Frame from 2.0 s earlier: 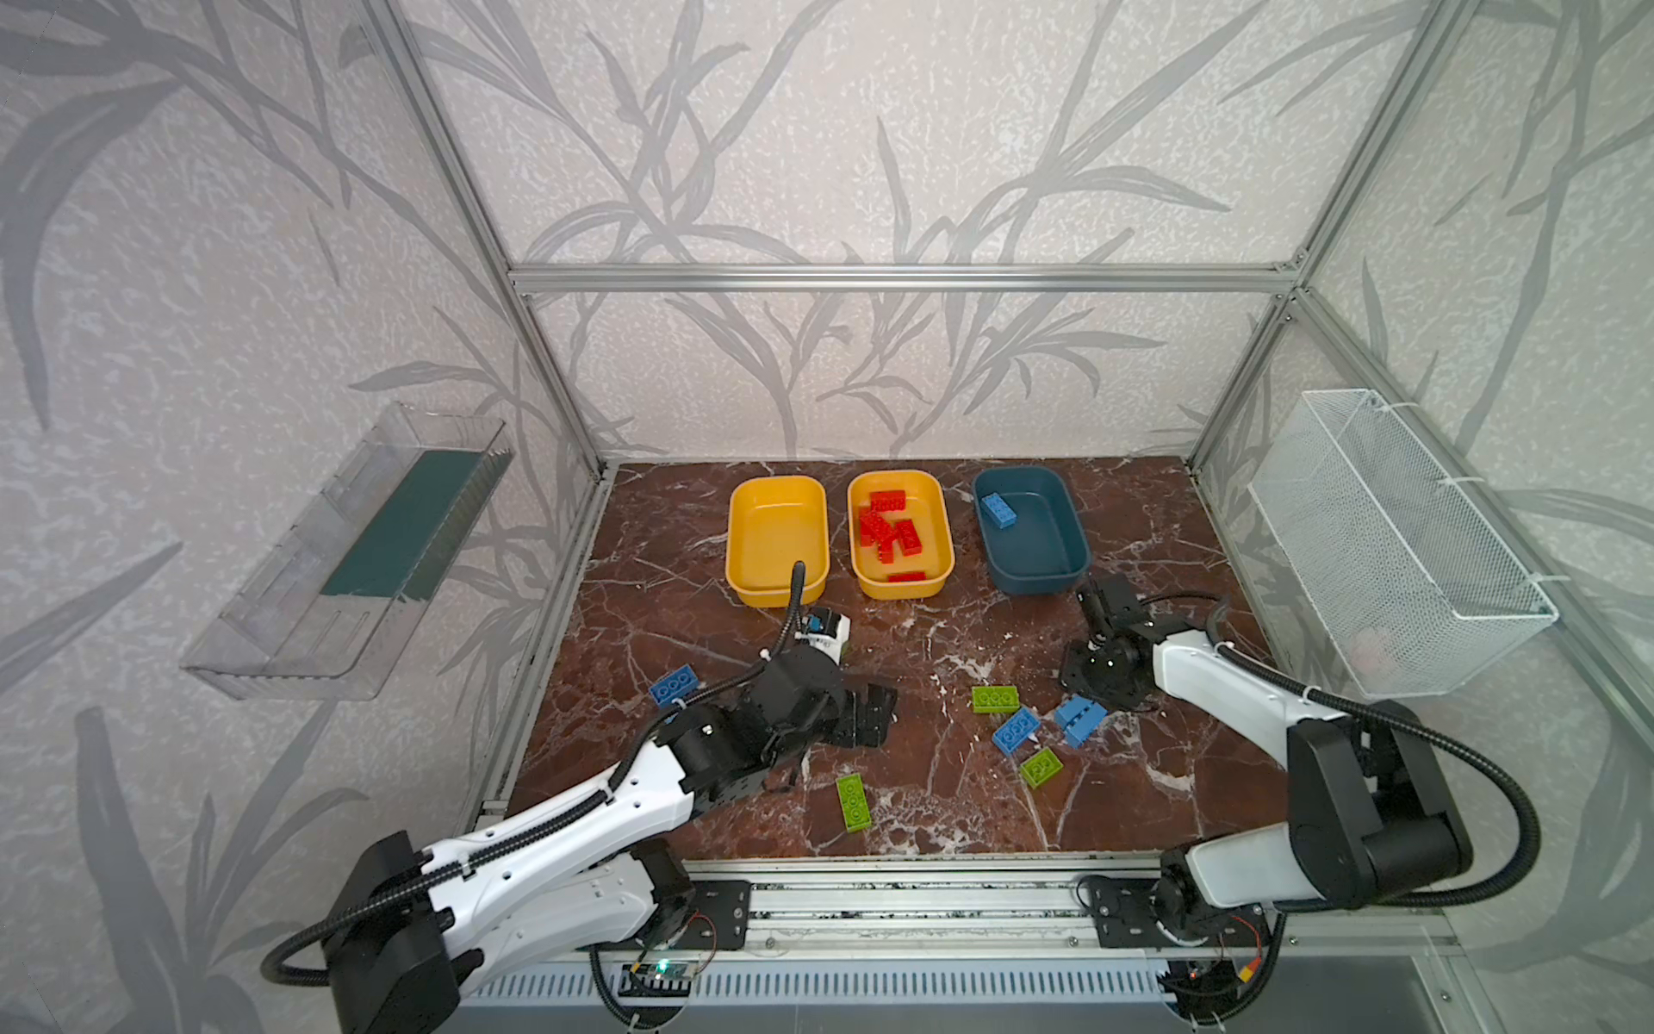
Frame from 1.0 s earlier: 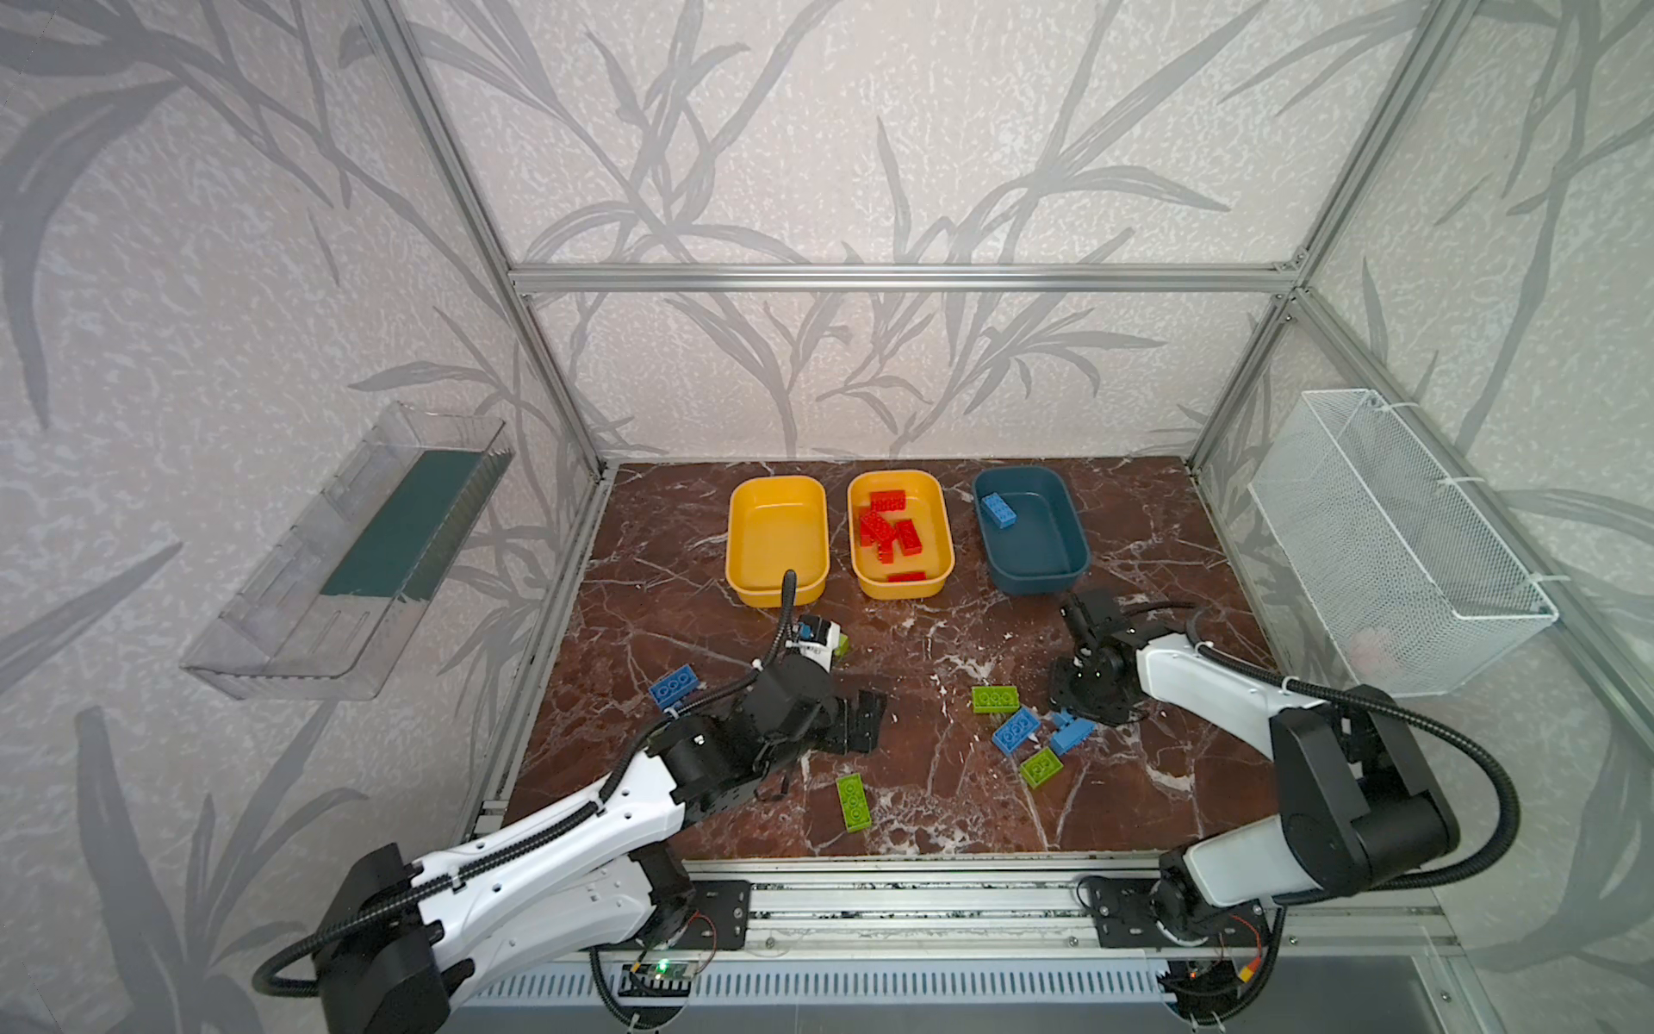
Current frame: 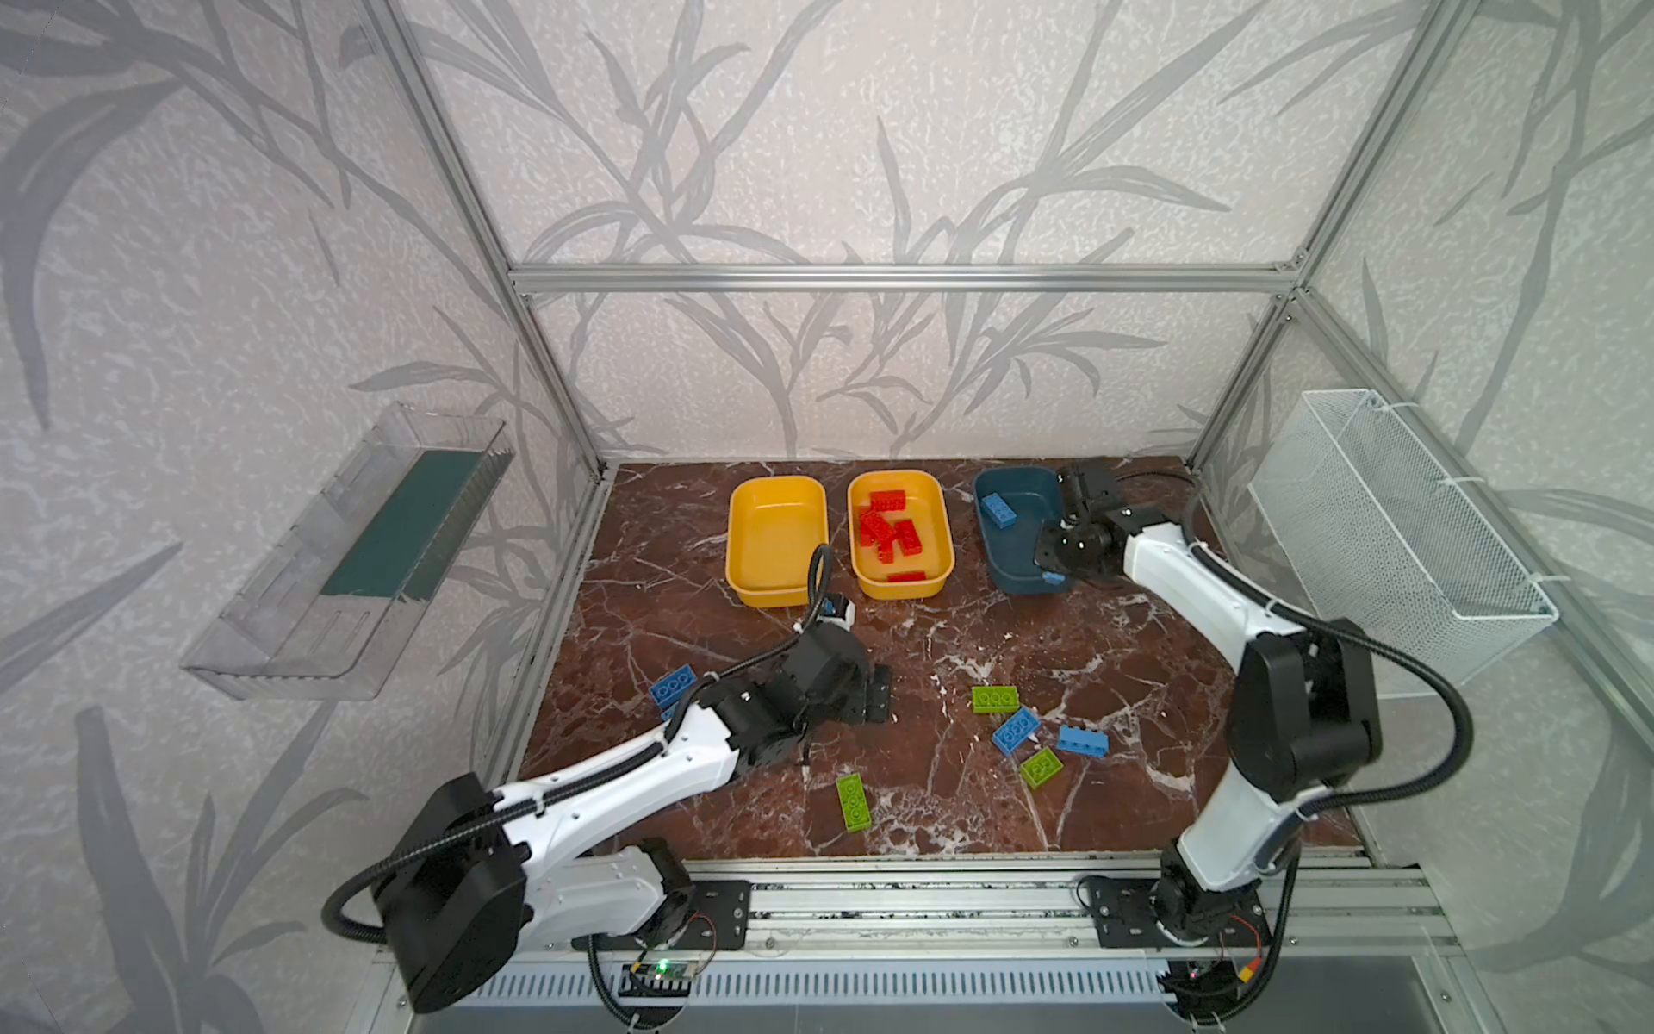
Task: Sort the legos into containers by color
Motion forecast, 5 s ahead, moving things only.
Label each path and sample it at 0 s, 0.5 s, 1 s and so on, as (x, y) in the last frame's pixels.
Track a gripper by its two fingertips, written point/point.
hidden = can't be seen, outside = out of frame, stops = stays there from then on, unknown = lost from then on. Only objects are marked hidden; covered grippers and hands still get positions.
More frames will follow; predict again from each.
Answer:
blue lego brick: (1052, 574) (1041, 555) (1031, 536) (1023, 522) stops
blue lego brick: (1083, 742) (1083, 742) (1083, 742) (1083, 742) (1083, 742) (1083, 742) hidden hidden (1031, 532) (1036, 525) (1039, 520)
left gripper: (892, 670)/(889, 719) (890, 679)/(884, 728) (888, 688)/(880, 738) (880, 695)/(870, 747) (866, 701)/(854, 755) (859, 705)/(848, 759) (853, 702)/(848, 757) (856, 691)/(853, 742) (858, 658)/(859, 706) (858, 641)/(867, 678) (851, 630)/(867, 657)
right gripper: (1042, 553)/(1057, 574) (1041, 590)/(1052, 618) (1040, 627)/(1048, 663) (1044, 666)/(1048, 710) (1053, 692)/(1057, 737) (1056, 707)/(1063, 744) (1048, 631)/(1056, 662) (1028, 531)/(1037, 556) (1020, 509)/(1048, 528) (1015, 582)/(1029, 614) (1008, 637)/(1014, 677)

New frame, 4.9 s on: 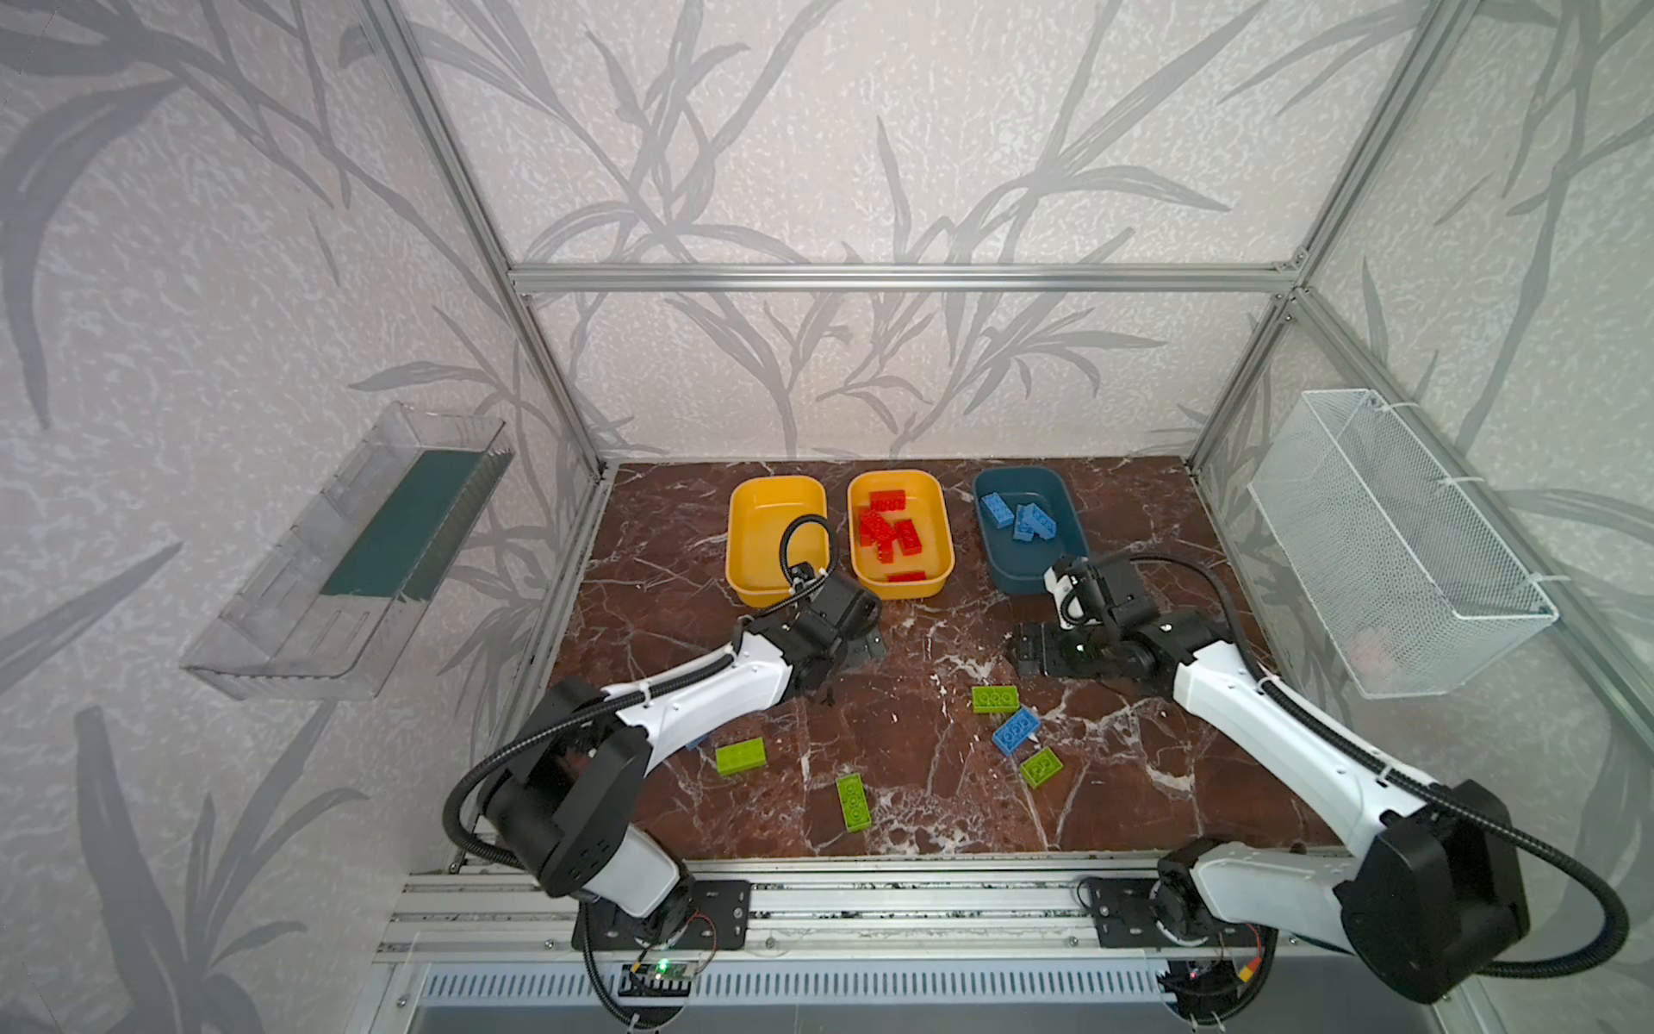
left gripper: (858, 628)/(873, 657) (835, 634)/(853, 659) (826, 638)/(843, 658) (821, 630)/(838, 648) (814, 607)/(832, 623) (787, 564)/(810, 573) (763, 555)/(791, 556) (734, 626)/(766, 622) (698, 694)/(732, 688) (672, 697)/(709, 684) (664, 699)/(700, 684)
right gripper: (1010, 636)/(1016, 677) (1002, 640)/(1010, 679) (998, 646)/(1010, 688) (1000, 647)/(1012, 689) (1003, 649)/(1013, 690) (1004, 641)/(1013, 682) (1003, 637)/(1012, 678) (999, 645)/(1010, 686) (997, 657)/(1010, 699) (996, 666)/(1010, 707) (996, 672)/(1011, 714)

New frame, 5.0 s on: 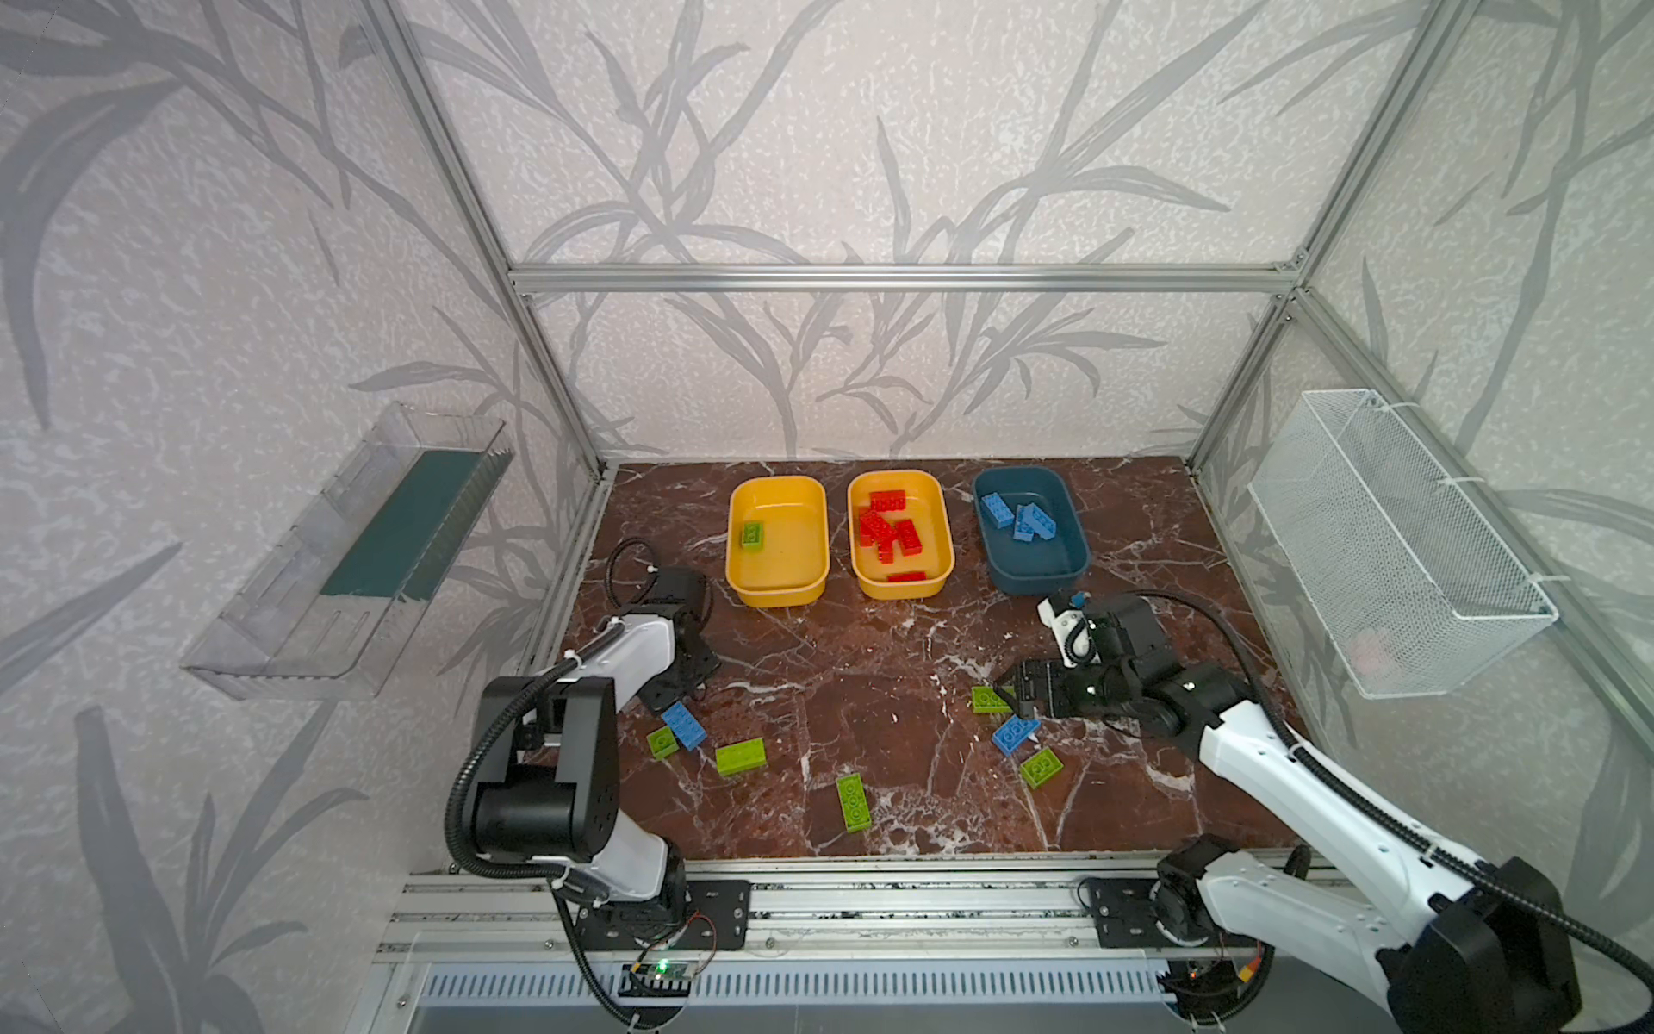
blue lego brick: hidden hidden hidden hidden (1013, 520) (1024, 533) (1030, 559) stops
left gripper: (659, 703)/(695, 688) (733, 645)/(762, 633) (863, 556)/(889, 545) (965, 519)/(972, 533) (1022, 491)/(1017, 517) (1034, 488)/(1028, 519) (1042, 466)/(1043, 501) (873, 590)/(896, 599) (713, 715)/(752, 697) (683, 745)/(725, 718) (683, 757)/(731, 721)
right gripper: (995, 672)/(1010, 713) (1009, 674)/(1023, 717) (1023, 680)/(1036, 724) (1053, 675)/(1063, 719) (1066, 672)/(1073, 716) (1063, 672)/(1071, 716) (1070, 676)/(1077, 720) (1054, 679)/(1063, 721) (1033, 680)/(1044, 722) (1020, 681)/(1034, 725) (1016, 682)/(1031, 726)

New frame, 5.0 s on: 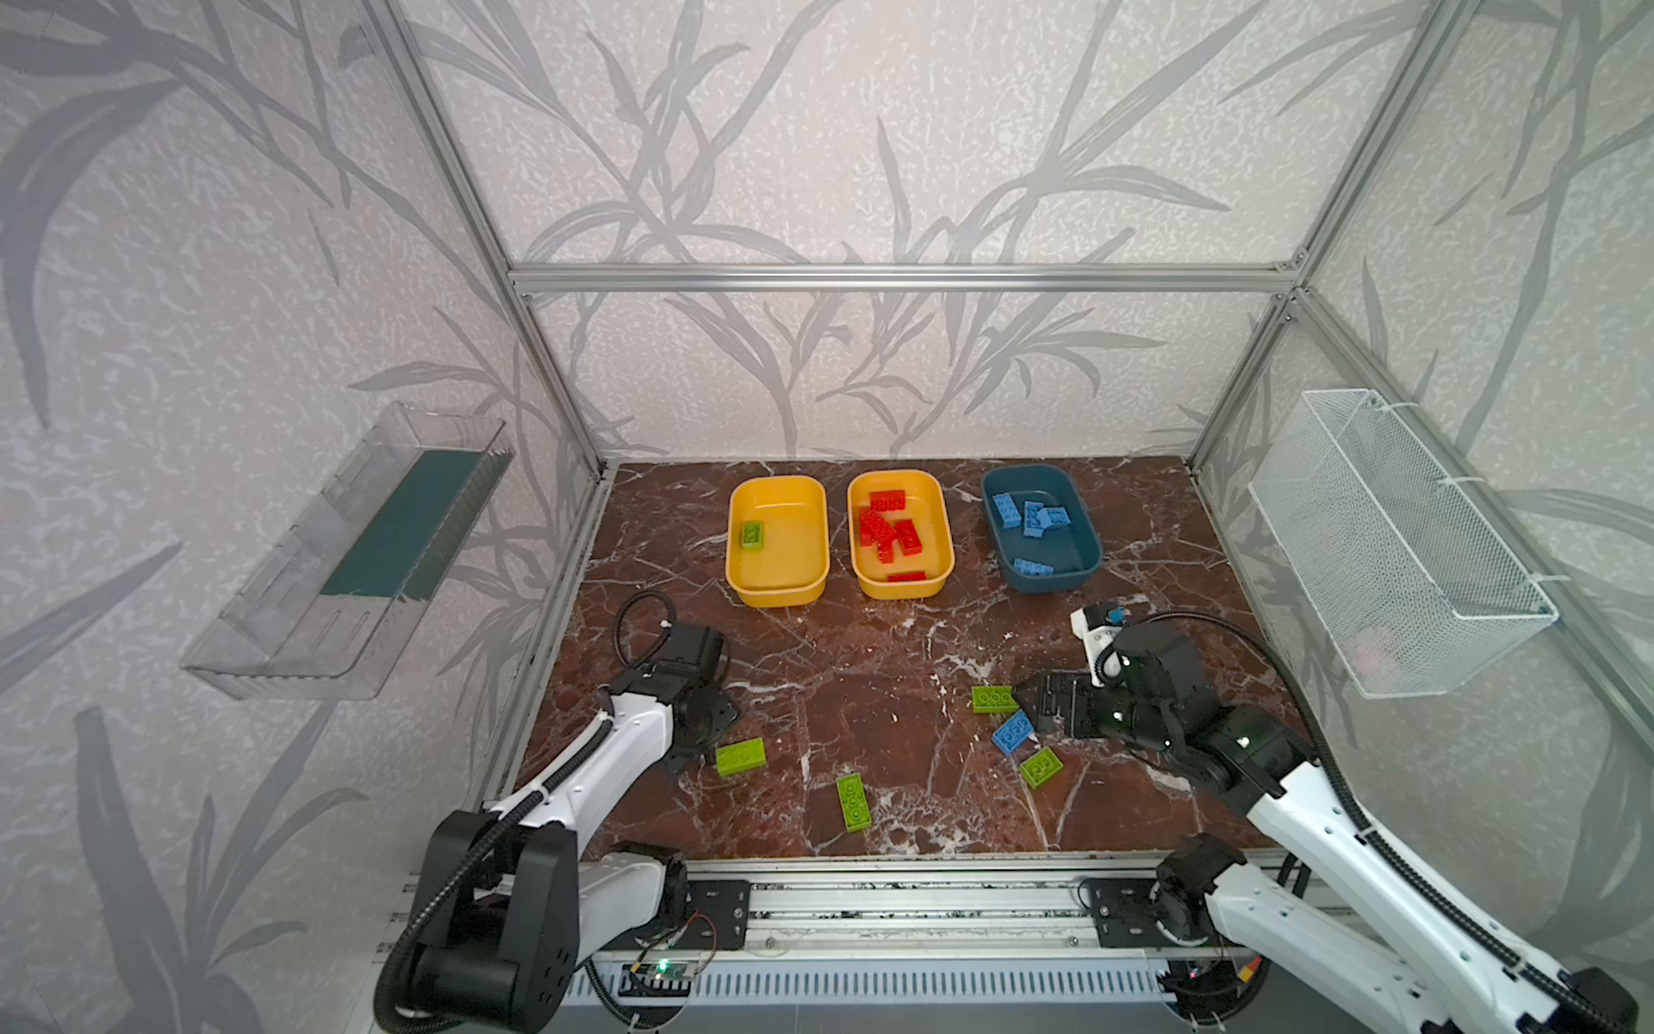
blue lego brick: (1031, 522) (1031, 522) (1031, 522) (1031, 522) (1019, 524) (1004, 530) stops
blue lego brick: (1049, 517) (1049, 517) (1049, 517) (1049, 517) (1037, 520) (1020, 537) (1013, 551) stops
blue lego brick: (1008, 509) (1008, 509) (1008, 509) (1008, 509) (997, 509) (983, 516) stops
blue lego brick: (1031, 566) (1031, 566) (1031, 566) (1031, 566) (1009, 568) (990, 577) stops
blue lego brick: hidden (687, 729) hidden hidden hidden hidden hidden hidden (736, 688) (748, 692) hidden
dark teal container: (1042, 525) (1042, 525) (1042, 525) (1042, 525) (1023, 529) (1006, 539) stops
left gripper: (682, 757)/(731, 721) (672, 744)/(724, 708) (685, 730)/(724, 706) (707, 718)/(742, 701) (729, 713)/(765, 696) (737, 715)/(774, 695) (733, 706)/(773, 688) (729, 694)/(769, 680) (727, 691)/(766, 678) (733, 690)/(769, 682) (849, 595)/(882, 587)
right gripper: (1016, 682)/(1031, 726) (1062, 605)/(1057, 644) (1081, 544)/(1079, 575) (1083, 520)/(1085, 546) (1063, 529)/(1066, 555) (1053, 532)/(1057, 562) (1053, 532)/(1058, 567) (1057, 533)/(1061, 570) (1062, 534)/(1065, 573) (1089, 549)/(1087, 592) (1088, 593)/(1085, 635)

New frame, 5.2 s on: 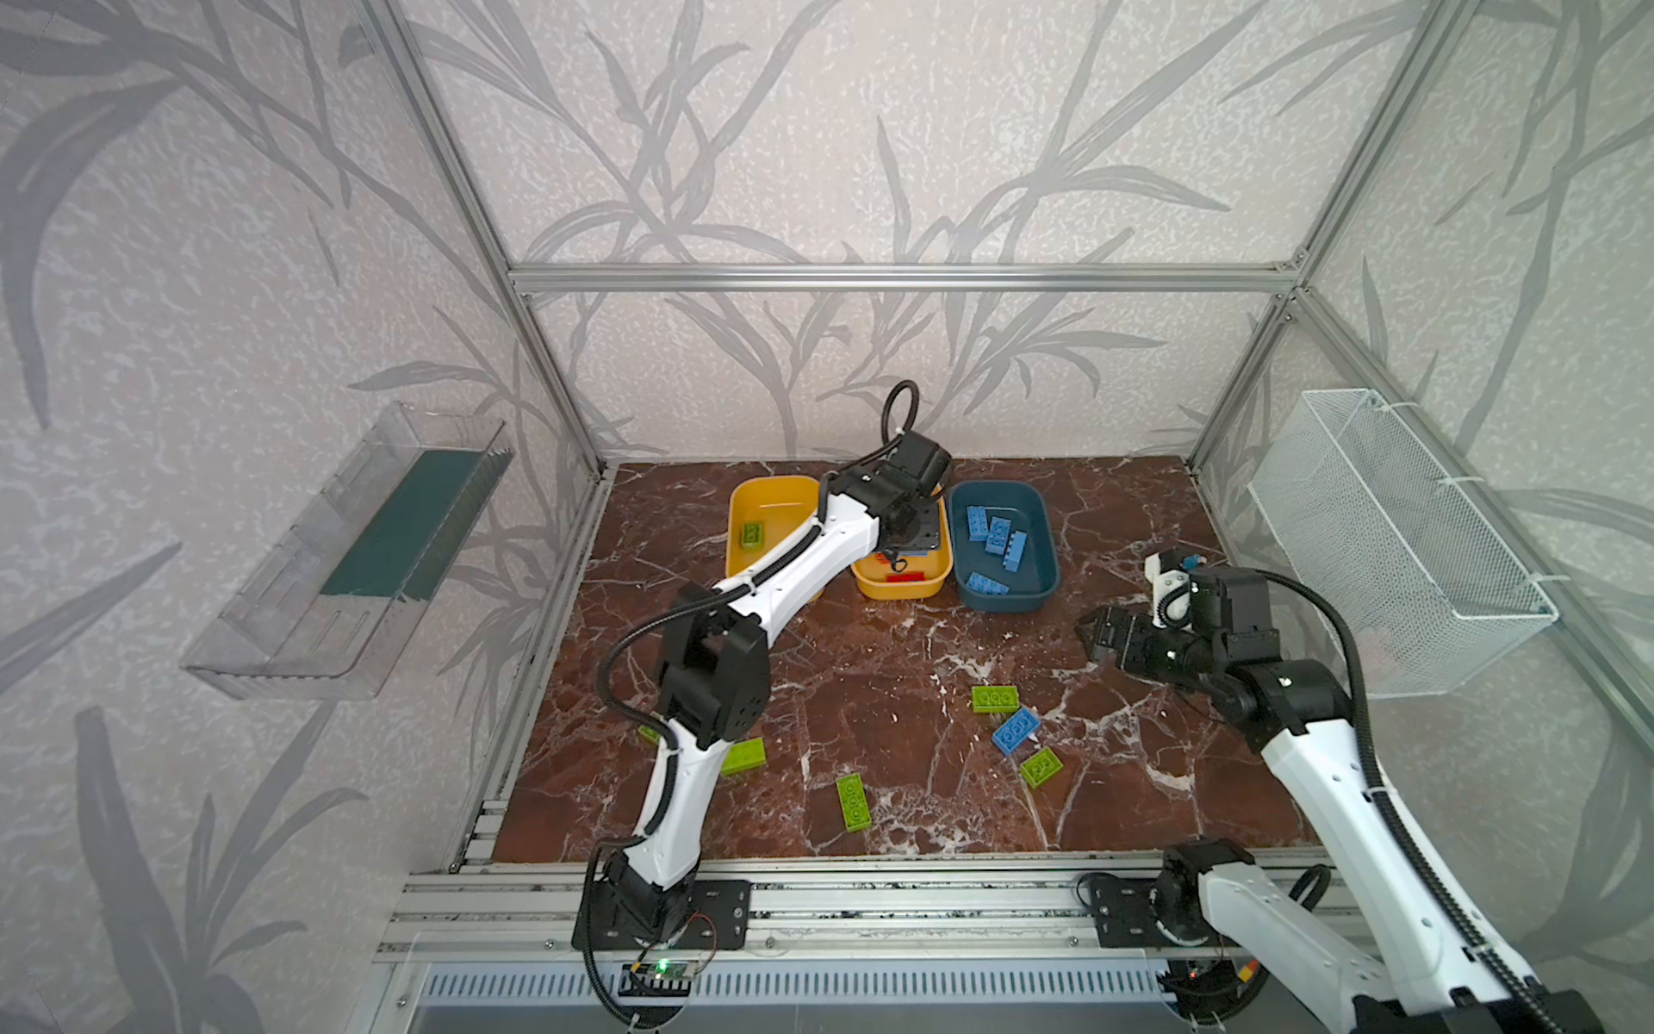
left gripper: (902, 551)/(933, 543) (964, 550)/(988, 534) (977, 552)/(997, 527) (913, 594)/(929, 558) (828, 694)/(843, 660) (793, 734)/(809, 701) (795, 734)/(810, 701) (801, 727)/(818, 694) (811, 709)/(830, 680) (798, 711)/(820, 687) (764, 748)/(793, 724)
right gripper: (1085, 613)/(1083, 654) (1093, 619)/(1090, 660) (1097, 629)/(1092, 671) (1053, 666)/(1058, 714) (1010, 700)/(1022, 741) (988, 717)/(1005, 752) (982, 720)/(999, 752) (985, 670)/(998, 698) (987, 568)/(997, 594) (976, 531)/(987, 561) (968, 565)/(980, 603)

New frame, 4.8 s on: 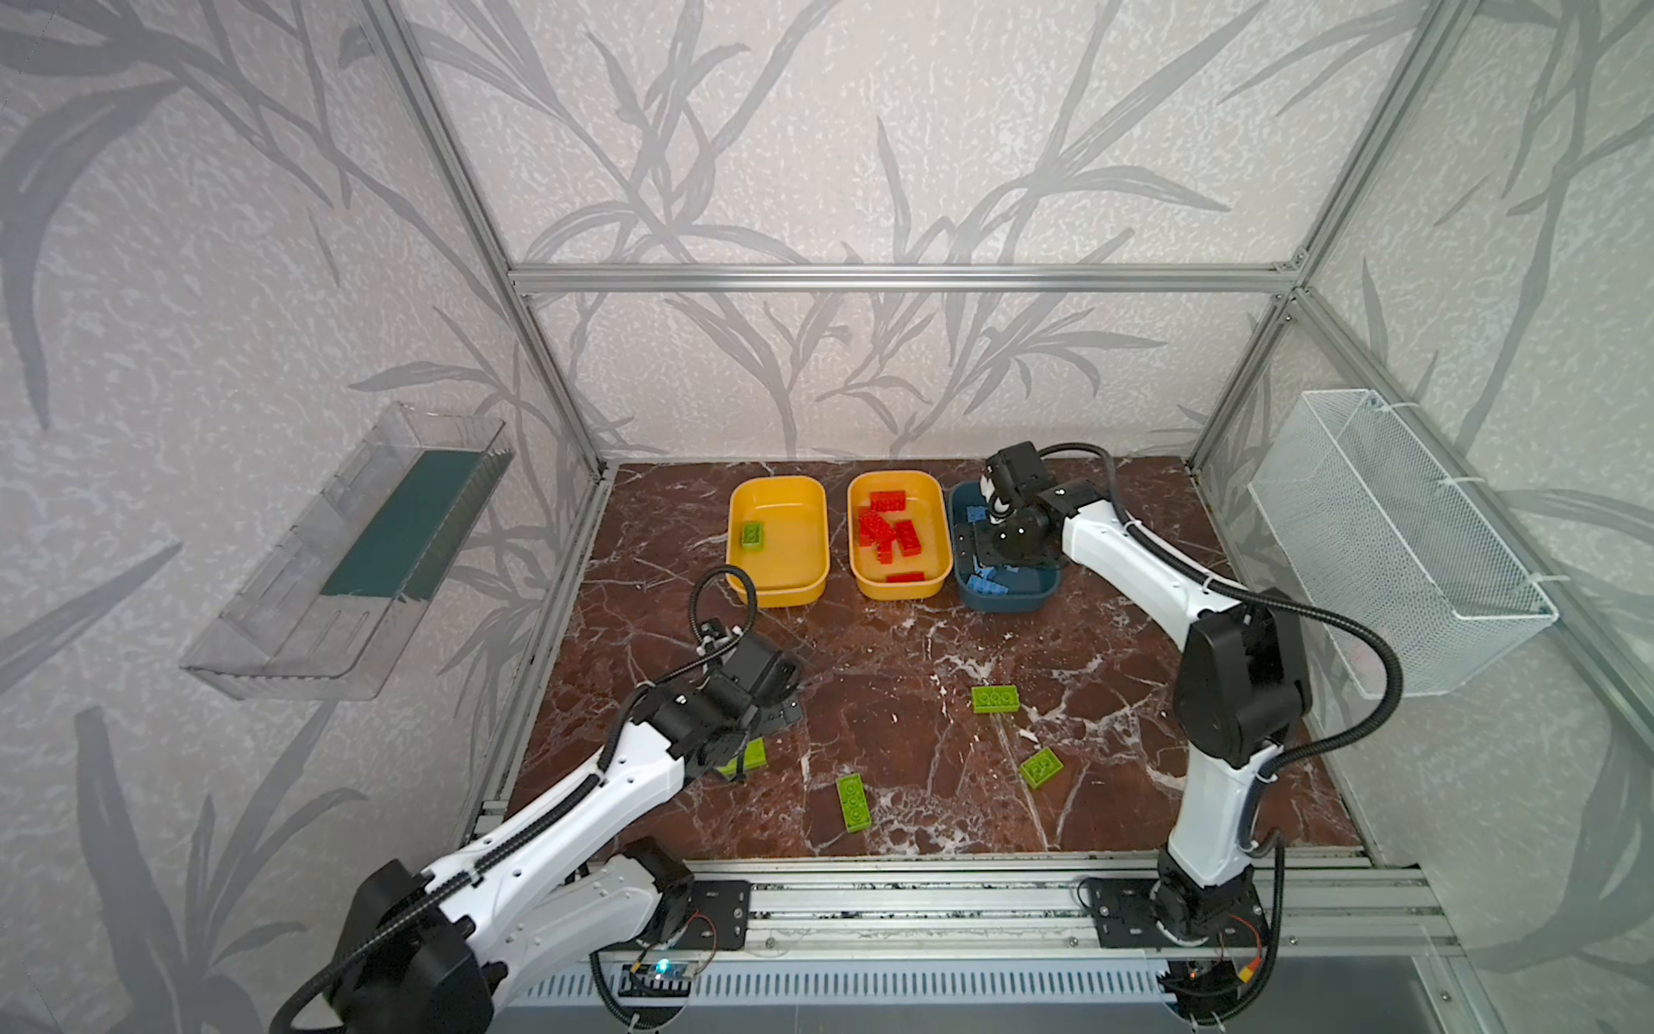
long green lego brick: (739, 755) hidden hidden hidden hidden hidden (782, 617) (783, 548) (783, 533) stops
left gripper: (773, 732)/(799, 708) (752, 772)/(786, 747) (739, 787)/(779, 762) (737, 772)/(775, 750) (735, 766)/(767, 746) (758, 706)/(789, 689) (770, 625)/(802, 608) (770, 552)/(812, 531) (754, 571)/(803, 548) (707, 652)/(750, 626) (653, 719)/(695, 691)
right gripper: (972, 530)/(982, 566) (962, 617)/(977, 658) (964, 673)/(983, 717) (978, 677)/(996, 722) (980, 677)/(998, 724) (985, 674)/(1001, 720) (988, 672)/(1005, 719) (987, 670)/(1005, 715) (987, 673)/(1005, 718) (981, 689)/(1001, 735) (966, 706)/(990, 750)

